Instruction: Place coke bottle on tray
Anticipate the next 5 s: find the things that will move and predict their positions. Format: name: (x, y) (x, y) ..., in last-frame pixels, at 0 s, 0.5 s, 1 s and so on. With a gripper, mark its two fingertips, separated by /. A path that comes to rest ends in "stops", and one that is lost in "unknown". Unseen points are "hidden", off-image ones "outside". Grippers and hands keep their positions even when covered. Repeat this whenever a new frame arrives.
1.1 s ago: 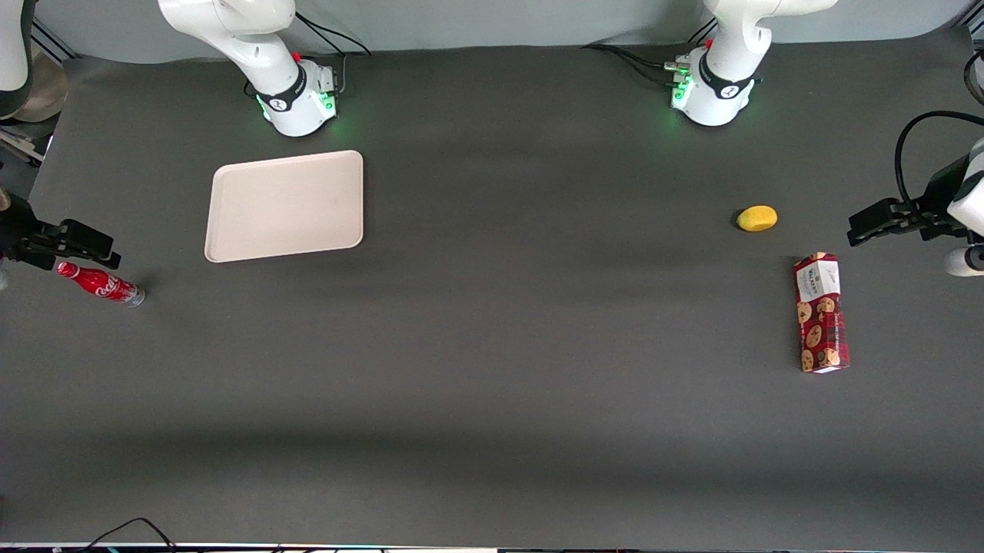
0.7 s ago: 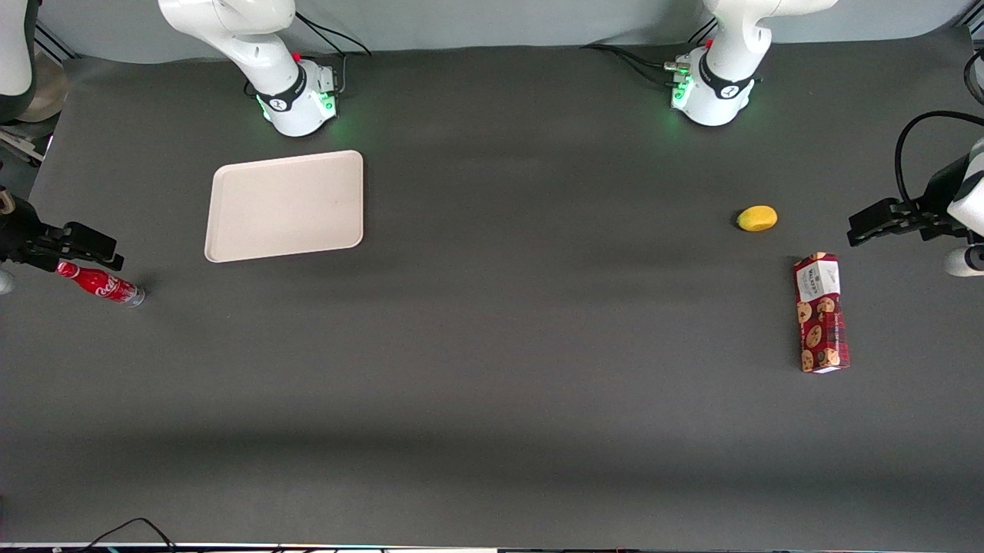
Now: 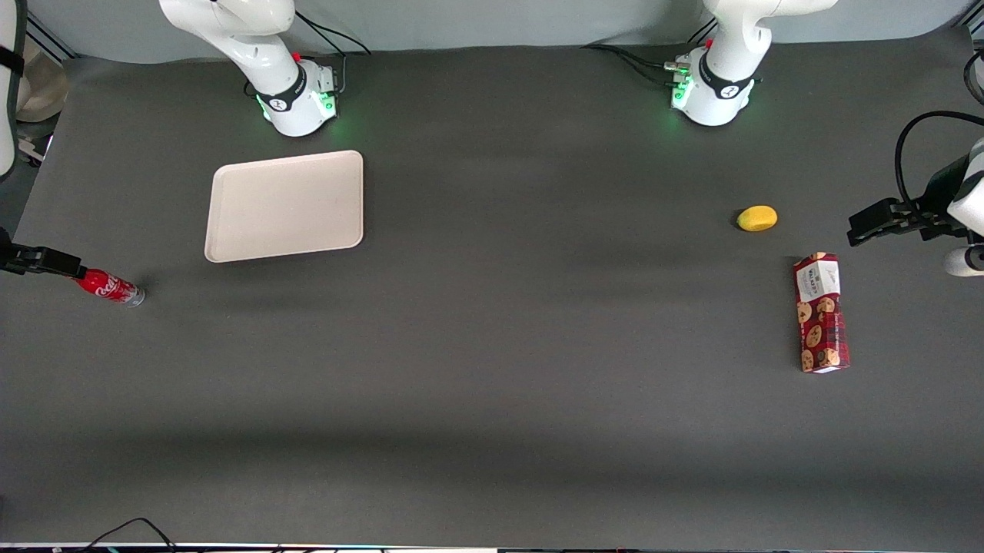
red coke bottle: (103, 284) (103, 284) (103, 284) (103, 284) (102, 285) (99, 287) (97, 289) (68, 281) (52, 257) (112, 230) (182, 219)
gripper: (27, 268)/(81, 273) (21, 268)/(71, 270) (46, 265)/(90, 265) (51, 270)/(95, 270) (57, 271)/(99, 271) (68, 274)/(98, 274) (76, 277)/(91, 277) (37, 272)/(53, 272) outside (62, 208)/(79, 210) (155, 207)/(171, 208)

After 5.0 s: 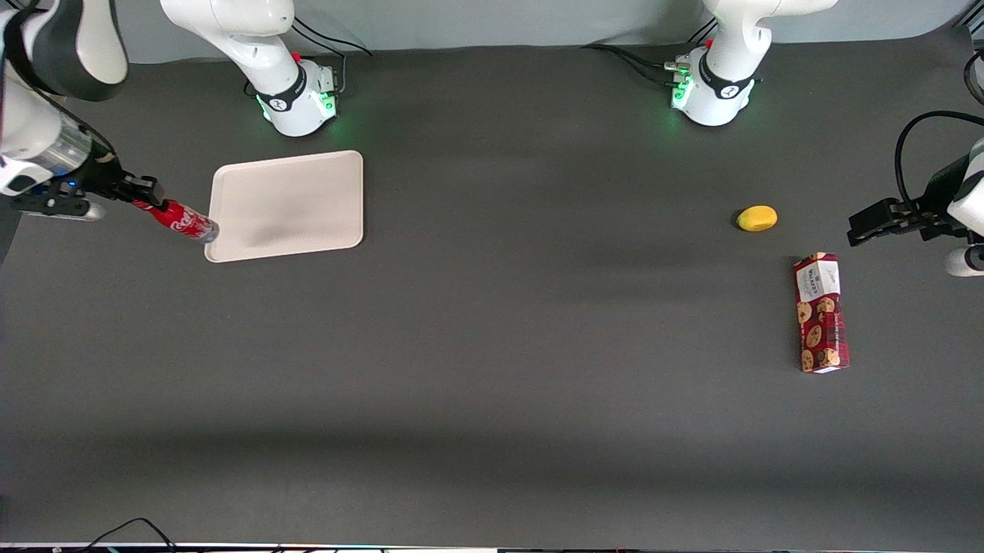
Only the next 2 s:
red coke bottle: (180, 218) (206, 224) (216, 222) stops
gripper: (150, 206)/(165, 208) (178, 210)/(193, 212) (189, 210)/(203, 211) (179, 212)/(209, 215) (109, 212)/(153, 219)

